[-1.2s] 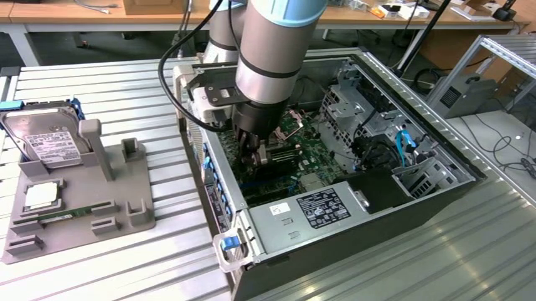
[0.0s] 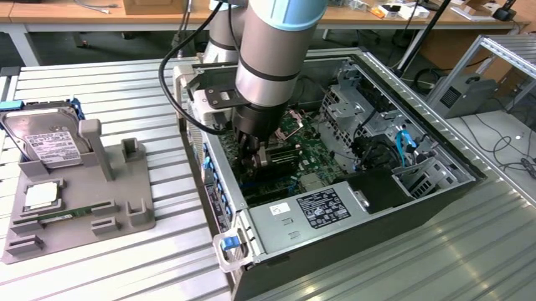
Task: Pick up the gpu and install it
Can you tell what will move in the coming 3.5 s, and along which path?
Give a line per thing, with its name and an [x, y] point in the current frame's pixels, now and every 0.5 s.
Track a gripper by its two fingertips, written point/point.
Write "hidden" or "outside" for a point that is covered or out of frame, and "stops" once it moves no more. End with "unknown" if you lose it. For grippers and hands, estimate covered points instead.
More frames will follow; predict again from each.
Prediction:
gripper: [243, 168]/[243, 168] [243, 165]/[243, 166] [247, 162]/[247, 162] [262, 159]/[262, 159] [273, 156]/[273, 156] [282, 152]/[282, 152] [285, 142]/[285, 142] [287, 137]/[287, 138]

